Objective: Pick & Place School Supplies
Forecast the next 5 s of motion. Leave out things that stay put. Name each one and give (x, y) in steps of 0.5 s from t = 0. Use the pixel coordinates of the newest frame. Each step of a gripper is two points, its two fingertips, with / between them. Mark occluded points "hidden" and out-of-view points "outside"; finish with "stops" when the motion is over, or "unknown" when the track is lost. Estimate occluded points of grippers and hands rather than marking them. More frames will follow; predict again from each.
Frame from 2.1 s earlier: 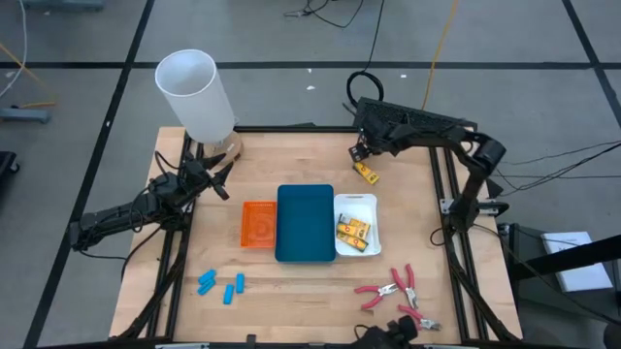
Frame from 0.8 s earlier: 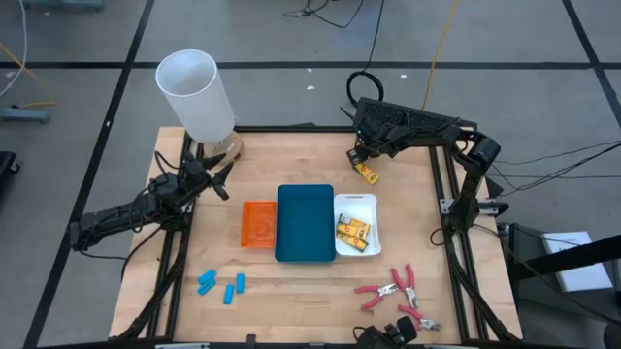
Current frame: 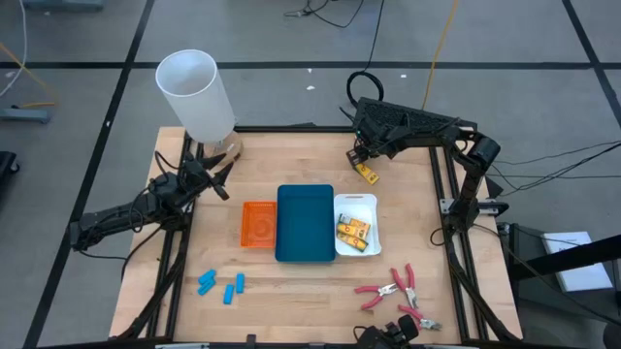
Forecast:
yellow glue stick: (363, 148) (363, 148) (359, 148) (356, 148) (356, 148) (354, 149) (353, 150) (357, 142) (371, 147) (380, 154) (375, 174)
robot's right gripper: (366, 153)/(374, 149) (364, 149)/(372, 145) (354, 150)/(362, 145) (355, 151)/(362, 146) (349, 151)/(360, 142) (351, 155)/(360, 147) (354, 153)/(359, 149) (354, 146)/(359, 142) (362, 140)/(367, 136) (376, 157)/(380, 154) (371, 173)/(373, 169)

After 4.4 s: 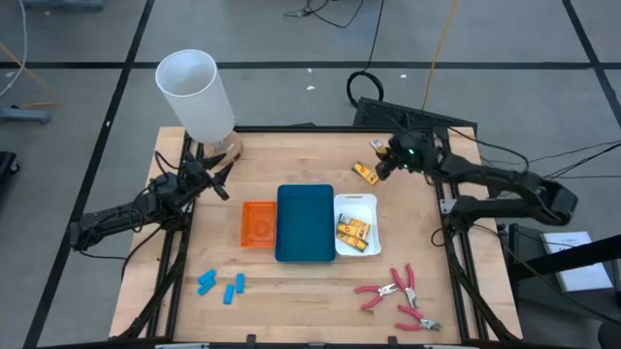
yellow glue stick: (381, 150) (376, 170) (371, 190) (371, 218) (368, 217) (363, 215) (357, 213) stops
robot's right gripper: (377, 154)/(381, 150) (373, 169)/(375, 164) (367, 196)/(367, 191) (370, 226)/(369, 220) (366, 225)/(365, 220) (350, 222)/(351, 216) (352, 220)/(354, 215) (354, 219)/(357, 214) (357, 217)/(360, 212) (356, 217)/(359, 212) (350, 218)/(355, 209)

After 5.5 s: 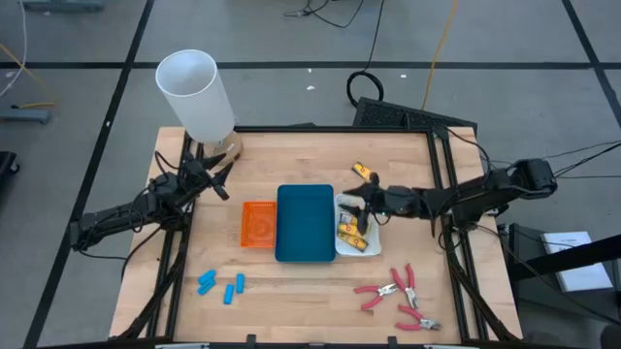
yellow glue stick: (352, 240) (352, 240) (357, 226) (359, 224) (362, 227) (365, 230) (365, 230) (365, 230) (358, 231) (353, 232) (353, 232)
yellow glue stick: (352, 230) (352, 230) (357, 218) (359, 216) (361, 218) (362, 219) (362, 219) (362, 219) (357, 220) stops
robot's right gripper: (339, 204)/(343, 192) (359, 169)/(369, 159) (358, 176)/(367, 165) (357, 179)/(365, 168) (355, 179)/(362, 168) (355, 179)/(363, 167) (399, 209)/(410, 202) (388, 228)/(393, 220) (374, 226)/(376, 221) (378, 188)/(382, 184) (374, 176)/(382, 169)

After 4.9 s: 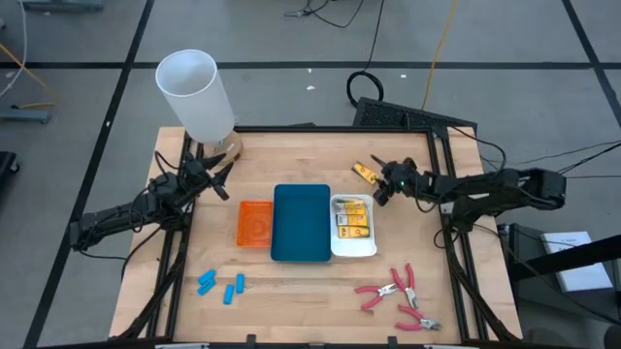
yellow glue stick: (366, 173) (363, 170) (376, 165) (378, 163) (377, 163) (377, 163) (373, 161) (365, 163) (357, 181) (353, 201) (353, 223)
robot's right gripper: (375, 179)/(381, 173) (374, 176)/(384, 167) (383, 167)/(393, 159) (378, 166)/(384, 157) (379, 172)/(384, 163) (380, 172)/(384, 167) (374, 165)/(378, 158) (365, 168)/(368, 161) (357, 184)/(359, 176) (353, 205)/(354, 197) (355, 231)/(355, 223)

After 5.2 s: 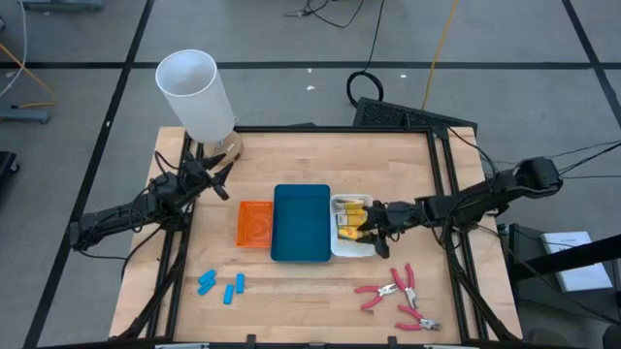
yellow glue stick: (353, 234) (353, 239) (353, 244) stops
pink-handled pliers: (406, 284) (406, 284) (406, 284) (406, 284) (406, 284) (406, 284) (406, 284) (408, 284) (408, 275) (400, 254) (387, 235)
robot's right gripper: (356, 240)/(356, 232) (358, 248)/(357, 240) (357, 249)/(357, 238) (356, 265)/(353, 254) (381, 283)/(386, 274) (402, 279)/(409, 274) (413, 278)/(420, 273) (409, 279)/(416, 275) (412, 263)/(413, 263) (396, 247)/(397, 246) (375, 226)/(375, 224)

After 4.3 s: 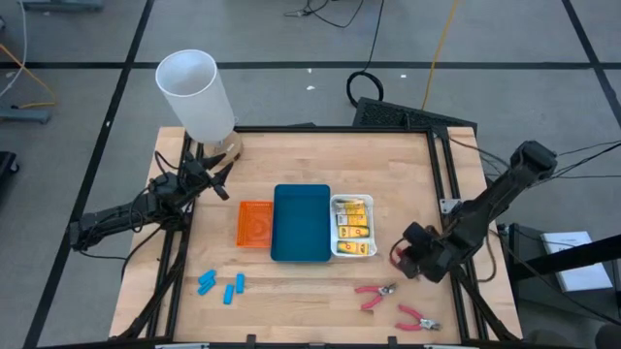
pink-handled pliers: (406, 262) (393, 242) (379, 223) (362, 202) (344, 185) (341, 179) (341, 178) (339, 181) (325, 176) (308, 192) (301, 205)
robot's left gripper: (226, 154)/(233, 162) (226, 154)/(233, 162) (227, 155)/(233, 161) (247, 174)/(248, 184) (300, 190)/(303, 203) (333, 184)/(338, 197) (332, 174)/(338, 186) (335, 179)/(337, 184) (320, 171)/(323, 175) (303, 201)/(304, 206) (299, 215)/(301, 219)
robot's right gripper: (401, 253)/(402, 252) (384, 234)/(384, 231) (372, 215)/(372, 212) (365, 196)/(365, 194) (337, 178)/(338, 176) (340, 170)/(341, 169) (338, 176)/(339, 174) (338, 176)/(339, 174) (337, 183)/(341, 177) (362, 194)/(367, 183) (371, 197)/(374, 187)

